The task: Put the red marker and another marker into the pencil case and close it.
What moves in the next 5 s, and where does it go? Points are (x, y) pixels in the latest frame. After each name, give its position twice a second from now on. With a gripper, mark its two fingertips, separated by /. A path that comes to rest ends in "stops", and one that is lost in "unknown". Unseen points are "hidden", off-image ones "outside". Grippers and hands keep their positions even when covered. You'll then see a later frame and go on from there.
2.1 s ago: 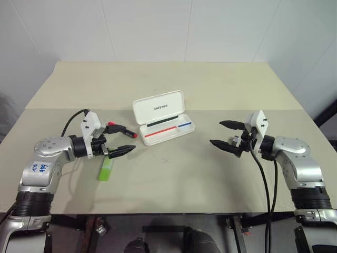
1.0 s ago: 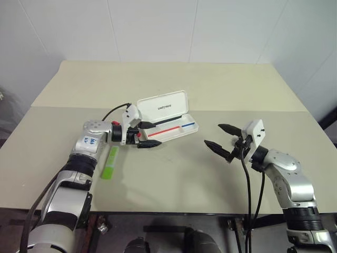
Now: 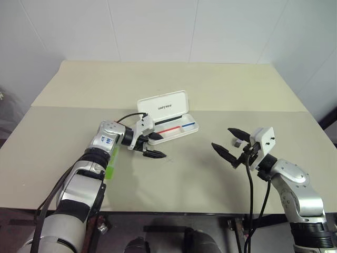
white pencil case: (166, 118) (170, 119) (174, 119) (175, 119) (181, 133) (189, 145) stops
left gripper: (164, 138)/(167, 156) (165, 139)/(167, 150) (165, 140)/(166, 144) (164, 140)/(165, 145) (169, 156)/(170, 160) (176, 168)/(177, 173) (176, 169)/(176, 179) (179, 164)/(178, 190) (174, 160)/(176, 187) (133, 139)/(138, 164) (111, 122)/(116, 143)
right gripper: (227, 129)/(211, 143) (228, 127)/(212, 142) (230, 127)/(215, 143) (234, 131)/(225, 151) (236, 131)/(227, 151) (239, 132)/(229, 150) (241, 132)/(230, 151) (239, 131)/(228, 149) (235, 129)/(225, 147) (230, 126)/(222, 145) (227, 128)/(218, 146)

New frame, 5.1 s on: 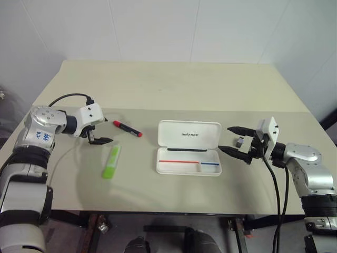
left gripper: (108, 120)/(113, 140) (112, 116)/(118, 135) (114, 115)/(121, 132) (117, 118)/(123, 131) (118, 123)/(121, 128) (122, 120)/(124, 125) (123, 115)/(128, 125) (123, 112)/(132, 127) (122, 109)/(133, 124) (120, 108)/(134, 116) (117, 108)/(135, 108)

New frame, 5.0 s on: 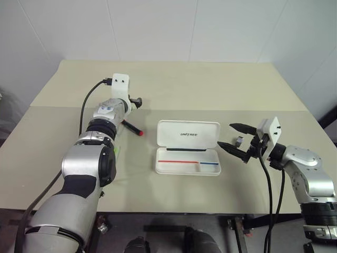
red and black marker: (131, 126) (131, 126) (131, 126) (131, 126) (136, 123) (151, 114) (166, 105) (181, 118) (188, 140) (192, 147) (192, 152)
left gripper: (117, 108)/(135, 108) (121, 114)/(143, 113) (122, 124)/(142, 119) (125, 129)/(140, 124) (133, 126)/(143, 122) (150, 114)/(157, 113) (167, 102)/(171, 105) (185, 114)/(187, 119) (191, 136)/(193, 141) (195, 144)/(196, 150) (198, 144)/(199, 156)
right gripper: (229, 125)/(217, 142) (229, 126)/(217, 142) (227, 126)/(215, 143) (227, 126)/(216, 143) (228, 126)/(216, 144) (229, 126)/(217, 143) (230, 126)/(218, 142) (234, 130)/(223, 149) (236, 137)/(227, 159) (235, 140)/(224, 161) (236, 140)/(224, 160)

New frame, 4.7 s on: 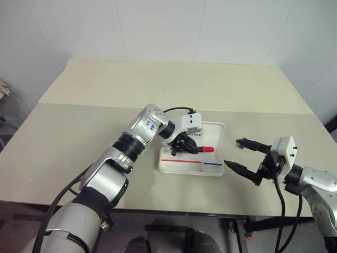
green highlighter: hidden hidden hidden hidden (114, 160) (113, 160) (118, 149) (135, 126) (155, 142) (176, 157) (182, 161)
left gripper: (197, 147)/(198, 153) (200, 141)/(201, 158) (188, 121)/(197, 141) (154, 131)/(168, 144) (115, 149)/(133, 154) (103, 156)/(118, 157) (115, 147)/(123, 149) (134, 125)/(142, 129) (154, 138)/(159, 145) (174, 151)/(177, 162) (181, 156)/(183, 167)
right gripper: (235, 141)/(224, 161) (236, 140)/(223, 159) (231, 133)/(221, 153) (225, 130)/(217, 150) (218, 129)/(213, 149) (217, 129)/(212, 149) (221, 134)/(218, 156) (221, 141)/(219, 165) (224, 144)/(219, 166) (226, 146)/(219, 168) (227, 147)/(219, 168)

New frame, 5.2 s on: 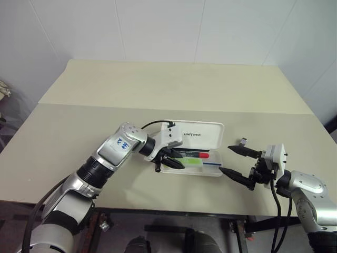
green highlighter: (184, 162) (183, 164) (182, 166) (180, 166) (178, 166) stops
small grey eraser: (242, 143) (242, 143) (242, 143) (239, 142) (236, 141) (233, 138) (229, 128) (223, 115) (212, 144) (207, 158) (206, 163)
left gripper: (183, 157)/(185, 168) (182, 159)/(184, 169) (183, 156)/(186, 178) (173, 149)/(175, 173) (156, 145)/(157, 173) (142, 142)/(142, 172) (141, 139)/(142, 169) (143, 139)/(143, 168) (140, 145)/(140, 173) (130, 151)/(131, 178) (128, 150)/(129, 178)
right gripper: (227, 147)/(219, 168) (227, 147)/(219, 168) (228, 145)/(217, 166) (231, 140)/(219, 154) (233, 138)/(221, 146) (235, 137)/(223, 139) (232, 129)/(227, 131) (226, 116)/(221, 120) (216, 144)/(213, 150) (212, 157)/(209, 164) (210, 159)/(209, 167)

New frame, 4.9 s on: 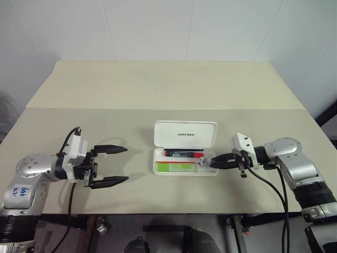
white pencil case: (189, 148) (189, 148) (189, 148) (189, 148) (189, 148) (189, 148) (189, 148) (187, 156) (187, 159) stops
left gripper: (128, 150)/(129, 178) (128, 149)/(130, 177) (129, 133)/(133, 159) (127, 121)/(134, 145) (135, 120)/(138, 134) (145, 122)/(145, 124) (160, 120)/(160, 123) (172, 135)/(172, 137) (174, 149)/(173, 151) (172, 156)/(171, 160) (160, 149)/(158, 164)
right gripper: (211, 160)/(209, 166) (207, 159)/(210, 172) (206, 140)/(206, 164) (216, 133)/(213, 156) (218, 127)/(213, 149) (220, 122)/(213, 144) (231, 119)/(225, 142) (243, 112)/(241, 136) (238, 119)/(238, 143) (234, 124)/(234, 147) (229, 123)/(229, 146)

